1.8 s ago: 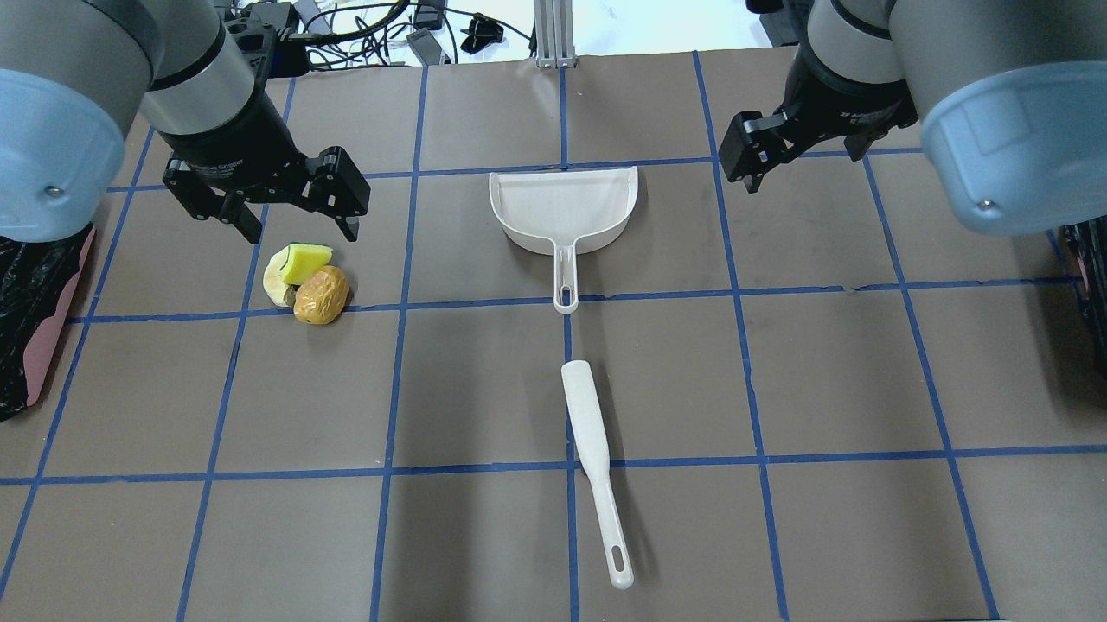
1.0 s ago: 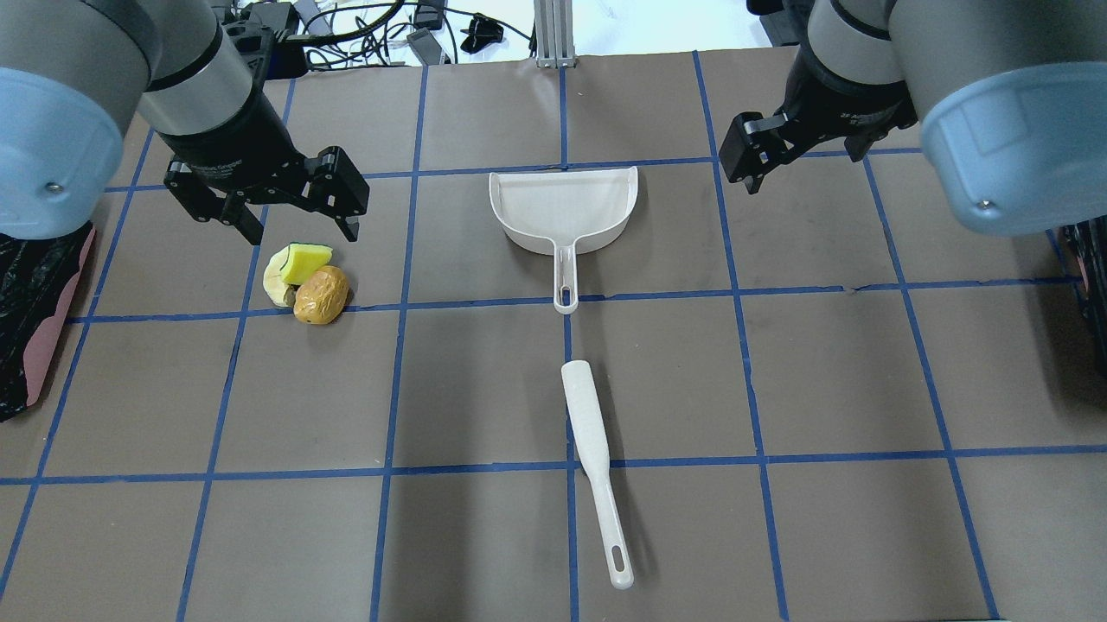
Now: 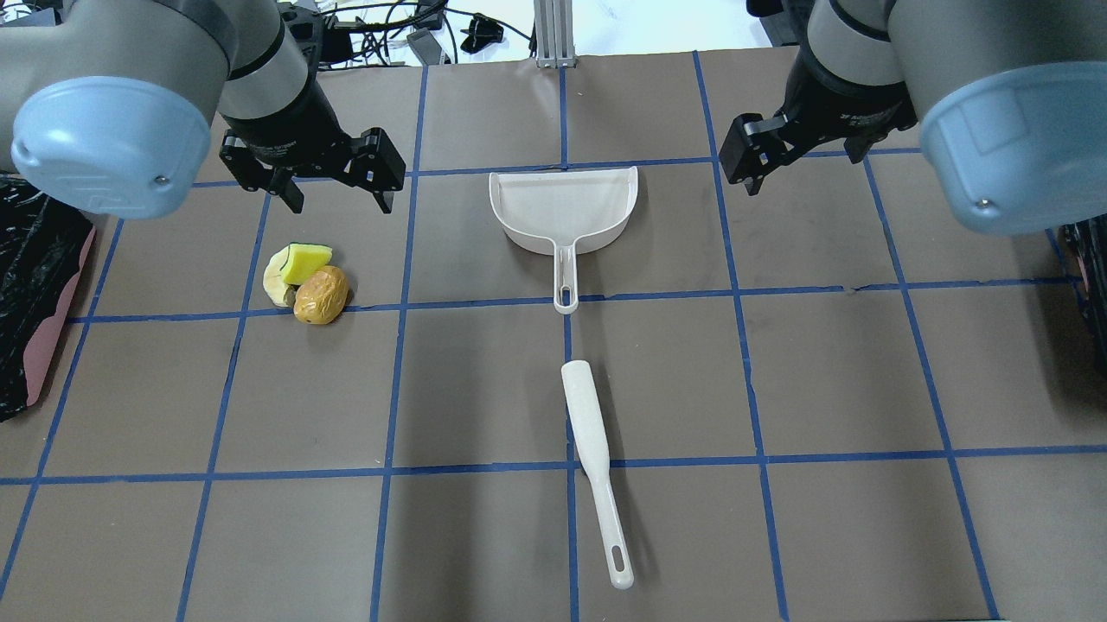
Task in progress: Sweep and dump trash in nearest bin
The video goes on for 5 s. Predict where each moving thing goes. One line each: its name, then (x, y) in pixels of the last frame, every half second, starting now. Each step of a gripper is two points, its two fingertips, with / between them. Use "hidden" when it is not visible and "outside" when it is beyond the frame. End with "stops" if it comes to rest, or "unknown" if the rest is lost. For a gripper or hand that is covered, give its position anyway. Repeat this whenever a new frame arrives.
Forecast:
white dustpan: (564, 219) (564, 219) (564, 219) (564, 219) (564, 219) (564, 219) (569, 217) (576, 212) (565, 201) (473, 152) (367, 119)
white hand brush: (595, 466) (595, 466) (595, 466) (595, 466) (595, 466) (595, 466) (595, 466) (595, 466) (594, 464) (591, 451) (585, 425)
robot's left gripper: (308, 209)/(389, 209) (333, 213)/(412, 211) (402, 212)/(476, 209) (458, 219)/(528, 216) (514, 241)/(580, 239) (538, 267)/(603, 266) (543, 285)/(600, 285) (556, 302)/(583, 302) (559, 286)/(583, 286) (462, 214)/(487, 216) (276, 193)/(298, 201)
robot's right gripper: (752, 185)/(847, 157) (740, 202)/(831, 176) (671, 294)/(751, 273) (603, 384)/(680, 360) (583, 444)/(655, 418) (590, 478)/(656, 452) (582, 495)/(642, 471) (580, 514)/(634, 492) (591, 525)/(633, 508) (600, 518)/(620, 511) (589, 484)/(609, 477)

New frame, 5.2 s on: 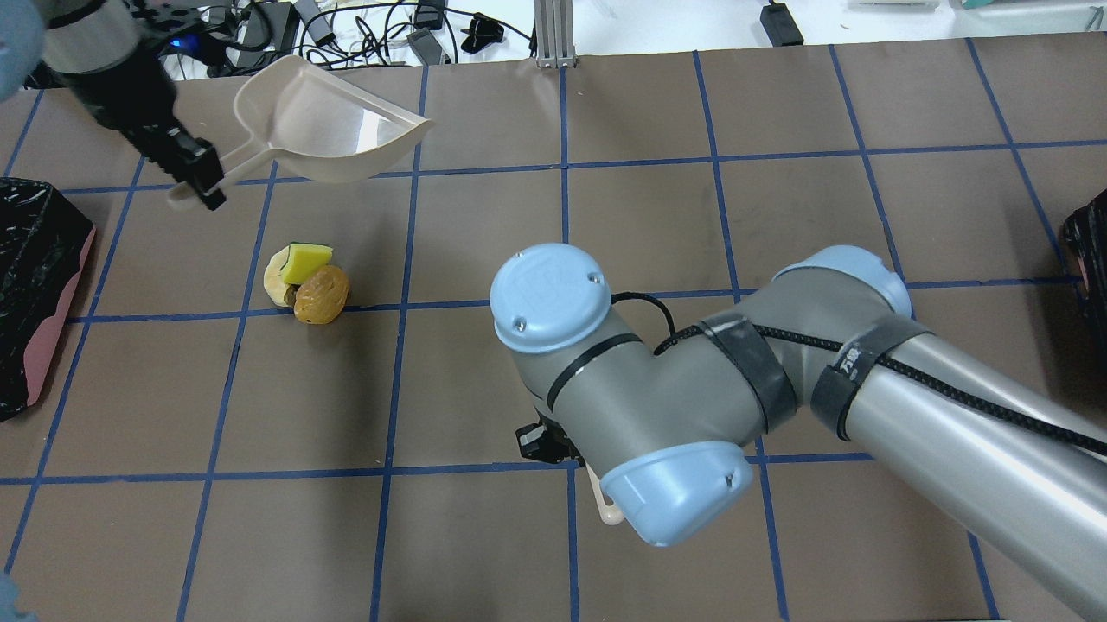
white dustpan: (315, 126) (188, 186) (156, 238) (164, 259) (175, 283) (179, 290) (184, 290) (190, 289) stops
white hand brush: (579, 401) (578, 320) (547, 250) (511, 194) (475, 200) (437, 215) (404, 233) (372, 251) (341, 265) (313, 262) (293, 269)
orange-brown potato-like lump: (322, 295) (322, 295) (322, 295) (322, 295) (322, 295) (321, 296) (317, 298) (313, 301) (307, 304) (291, 313) (282, 325)
pale yellow curved scrap: (279, 280) (279, 280) (279, 280) (279, 280) (279, 280) (278, 280) (278, 280) (277, 280) (274, 281) (255, 284) hidden
robot's left gripper: (202, 197)/(221, 208) (34, 244)/(42, 259) (10, 267)/(12, 287) (30, 269)/(27, 289) (47, 277)/(40, 297) (54, 280)/(46, 299) (67, 273)/(60, 292) (76, 273)/(69, 292) stops
robot's right gripper: (584, 460)/(604, 453) (582, 384)/(603, 378) (551, 313)/(572, 309) (512, 257)/(531, 253) (478, 265)/(496, 262) (433, 277)/(451, 274) (392, 288)/(410, 286) (362, 316)/(379, 315) (330, 323)/(348, 323) (292, 315)/(311, 317) (278, 327)/(297, 328)

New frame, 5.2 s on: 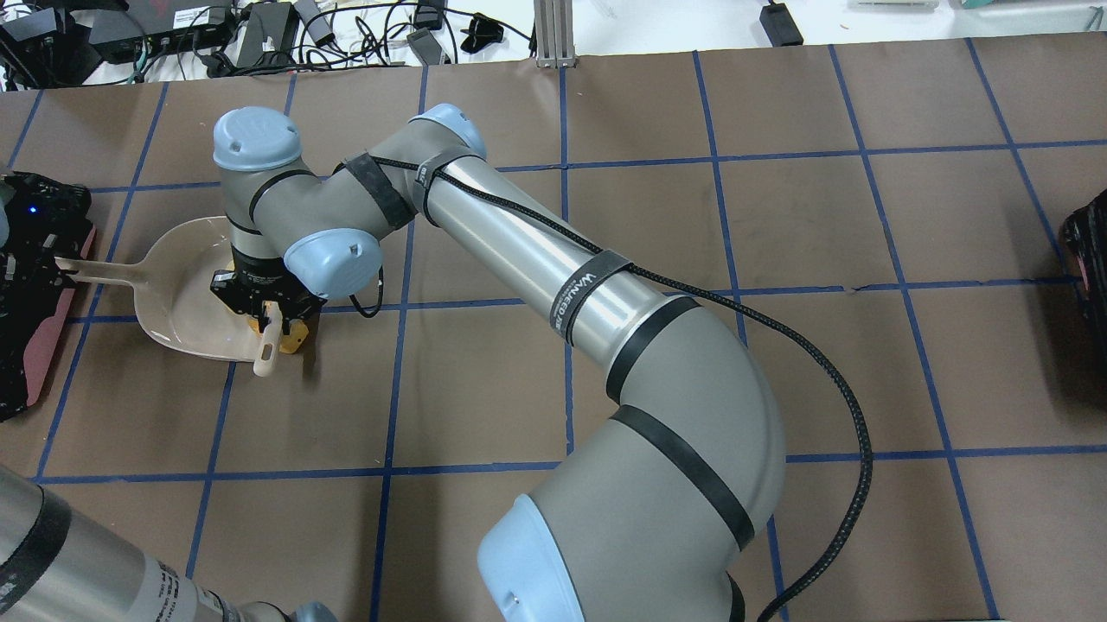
white hand brush: (287, 273) (219, 271) (236, 260) (293, 287) (306, 311) (315, 336) (301, 353) (286, 370) (260, 362) (244, 349) (247, 341)
robot's right gripper: (267, 327)/(286, 329) (195, 319)/(217, 322) (214, 309)/(236, 312) (269, 337)/(290, 339) (263, 370)/(284, 374) (272, 380)/(290, 387) (257, 376)/(274, 385) (242, 403)/(259, 412) (216, 392)/(233, 401) (195, 380)/(213, 388) (204, 378)/(223, 384)

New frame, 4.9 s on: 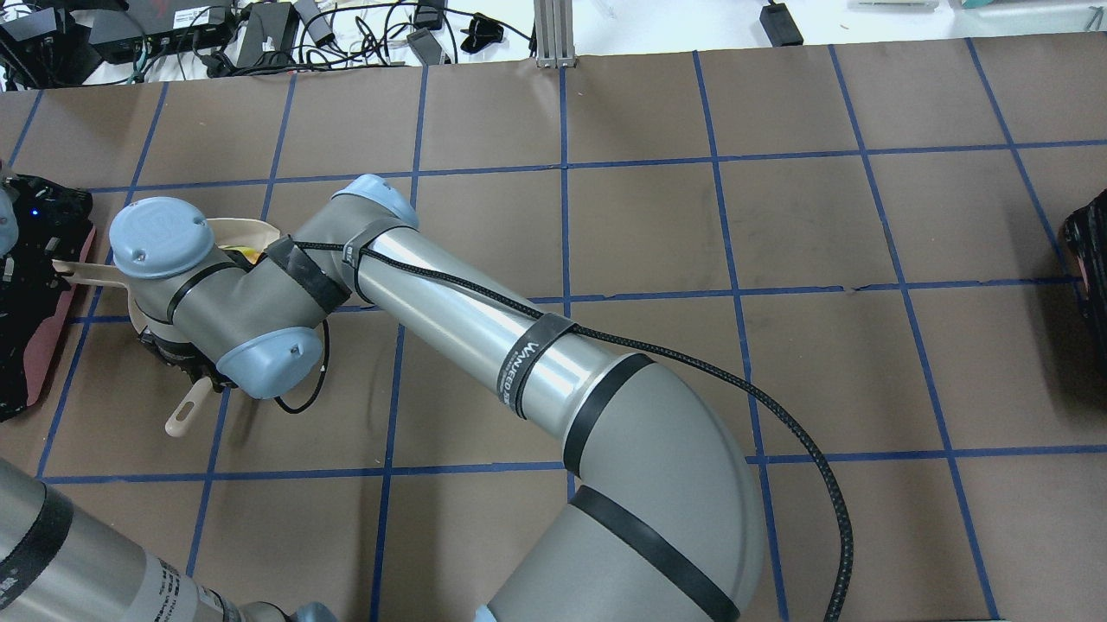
white dustpan: (192, 289) (192, 289) (192, 289) (193, 288) (198, 284) (203, 280) (184, 270) (132, 251) (62, 242) (0, 245) hidden
white hand brush: (247, 342) (248, 337) (238, 335) (230, 323) (321, 283) (412, 242) (483, 239) (528, 292) (557, 340) (565, 375) (565, 393)
yellow-green sponge piece: (239, 261) (233, 259) (232, 257) hidden hidden hidden (201, 243) (147, 226) (118, 216) hidden hidden
orange-brown potato-like lump: hidden hidden hidden hidden hidden hidden (218, 263) (168, 243) (84, 234) (2, 237) hidden
pale yellow curved scrap: hidden hidden hidden hidden hidden hidden (176, 262) (124, 247) (95, 238) hidden hidden
robot's left gripper: (76, 271)/(67, 290) (76, 272)/(67, 290) (76, 272)/(67, 290) (76, 272)/(68, 290) (77, 271)/(68, 290) (82, 264)/(73, 283) (93, 260)/(85, 279) (37, 257)/(31, 277) outside outside outside
robot's right gripper: (203, 378)/(221, 385) (213, 378)/(232, 382) (220, 382)/(240, 383) (195, 377)/(216, 379) (251, 344)/(272, 345) (362, 281)/(383, 283) (480, 300)/(500, 301) (527, 353)/(548, 355) (554, 401)/(574, 401) (559, 427)/(579, 426) (566, 443)/(586, 442)

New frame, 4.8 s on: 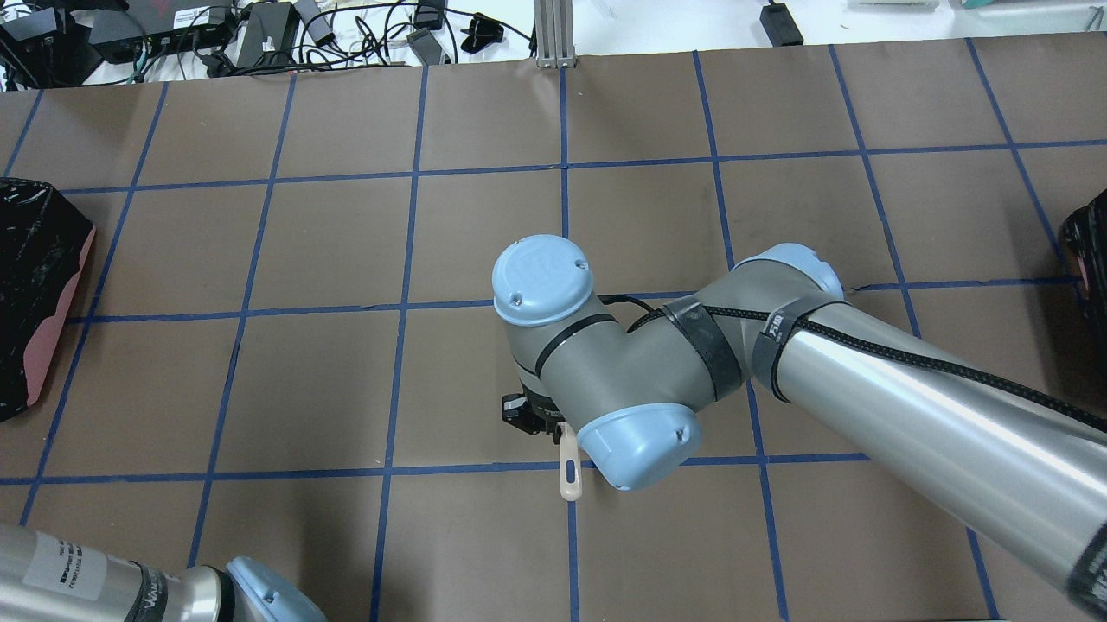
white dustpan: hidden hidden hidden hidden hidden hidden hidden hidden (203, 64) (353, 107) (503, 149)
robot's left gripper: outside outside outside outside outside outside outside outside (91, 101)/(110, 116) (311, 156)/(334, 163) (447, 222)/(471, 226)
robot's right gripper: (559, 437)/(579, 435) (567, 443)/(586, 442) (564, 444)/(584, 443) (562, 440)/(582, 438) (557, 438)/(584, 435) (542, 428)/(587, 424) (524, 399)/(594, 390) (574, 327)/(653, 313) (671, 227)/(758, 211) (747, 151)/(838, 137) (788, 139)/(878, 119)

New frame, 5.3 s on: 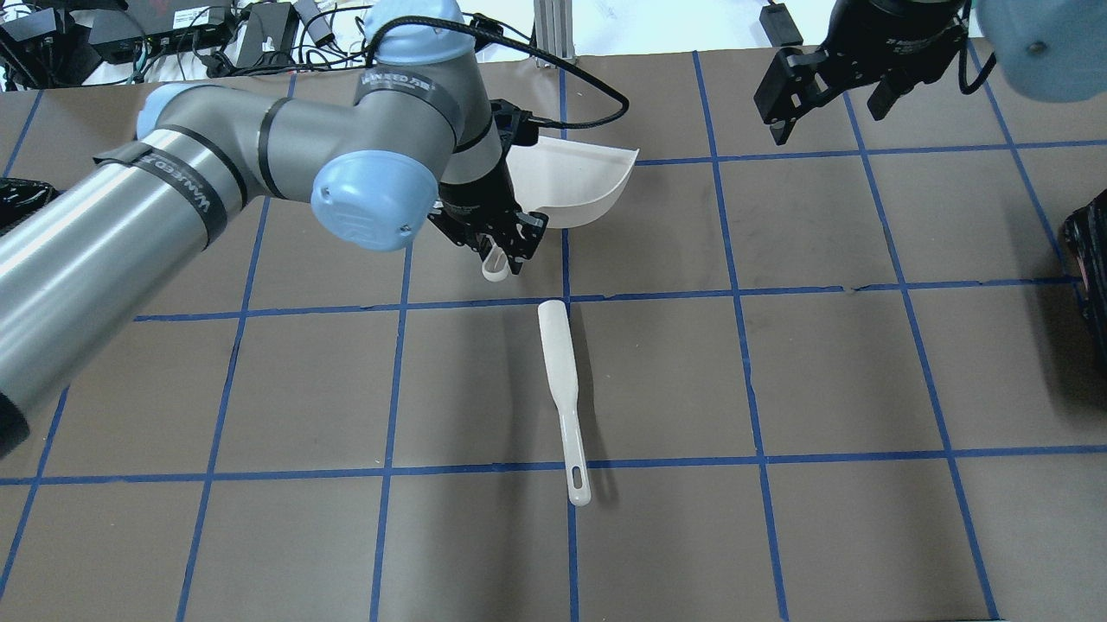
white dustpan: (550, 190) (576, 213) (581, 220) (579, 223) (581, 226) stops
robot's left gripper: (494, 264)/(518, 269) (529, 288)/(552, 292) (546, 297)/(570, 300) (551, 302)/(575, 304) (554, 306)/(578, 307) (561, 313)/(586, 314) (532, 287)/(597, 288) (419, 207)/(490, 201) (240, 171)/(322, 168) (200, 200)/(290, 191) (216, 204)/(306, 195)
robot's right gripper: (778, 136)/(868, 114) (723, 143)/(809, 122) (720, 146)/(805, 125) (724, 150)/(809, 129) (732, 151)/(818, 129) stops

